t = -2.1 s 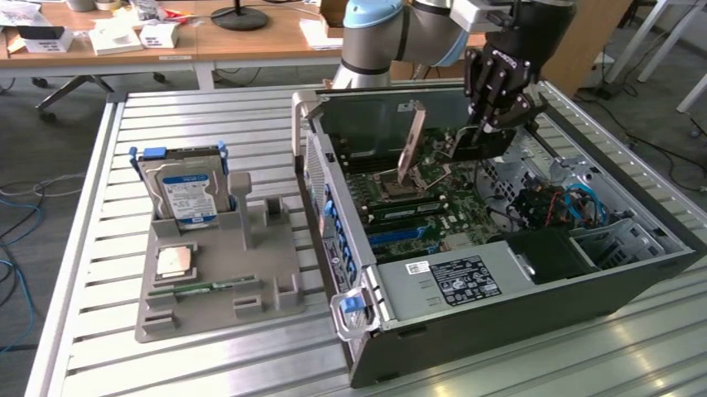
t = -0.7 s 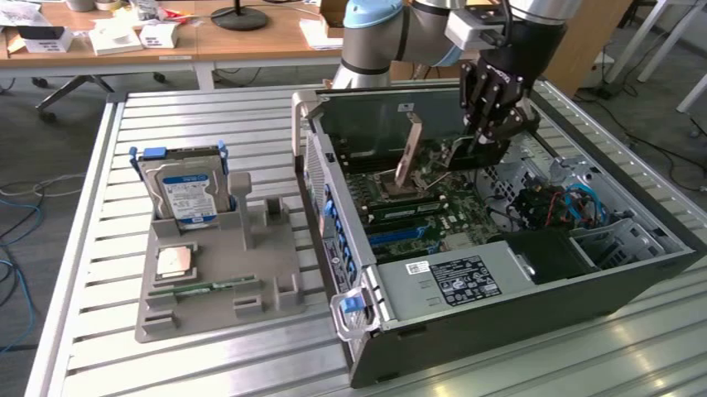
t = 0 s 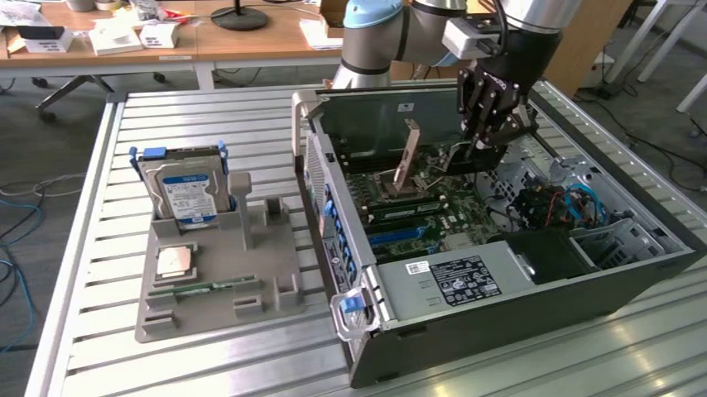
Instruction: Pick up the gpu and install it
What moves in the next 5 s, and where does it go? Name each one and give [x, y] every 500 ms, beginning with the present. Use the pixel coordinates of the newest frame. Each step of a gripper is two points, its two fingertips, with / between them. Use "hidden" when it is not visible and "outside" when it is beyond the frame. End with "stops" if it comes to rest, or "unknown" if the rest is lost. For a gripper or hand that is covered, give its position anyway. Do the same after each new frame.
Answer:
graphics card with metal bracket: [451, 156] [449, 159] [447, 162] [445, 165] [443, 169] [442, 170] [441, 171] [439, 174] [436, 176] [433, 179] [429, 182]
gripper: [464, 151]/[470, 158] [462, 154]/[468, 162] [460, 157]/[466, 165] [458, 161]/[463, 169] [456, 164]/[462, 172] [455, 165]/[461, 173] [455, 166]/[461, 174] [454, 170]/[460, 177] [452, 171]/[458, 178] [447, 173]/[452, 181] [443, 176]/[448, 184]

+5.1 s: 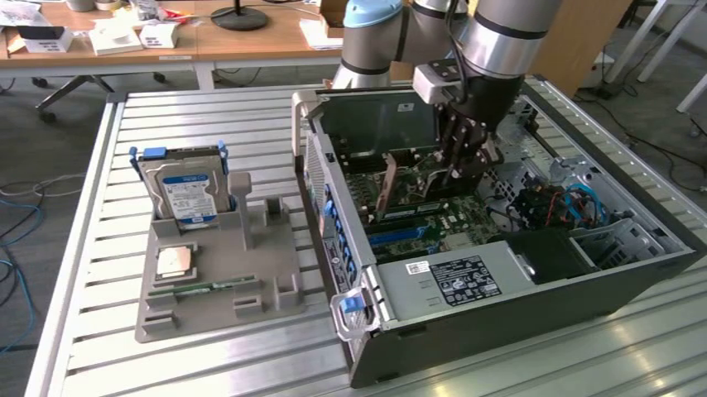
graphics card with metal bracket: [429, 183] [426, 186] [424, 188] [421, 190] [419, 192] [418, 194] [415, 196] [413, 198] [411, 200] stops
gripper: [442, 177]/[448, 185] [440, 179]/[446, 187] [437, 182]/[443, 190] [435, 185]/[441, 193] [434, 186]/[439, 194] [432, 188]/[437, 196] [430, 190]/[435, 198] [427, 191]/[432, 199] [426, 193]/[431, 201] [422, 197]/[427, 205] [422, 198]/[426, 206]

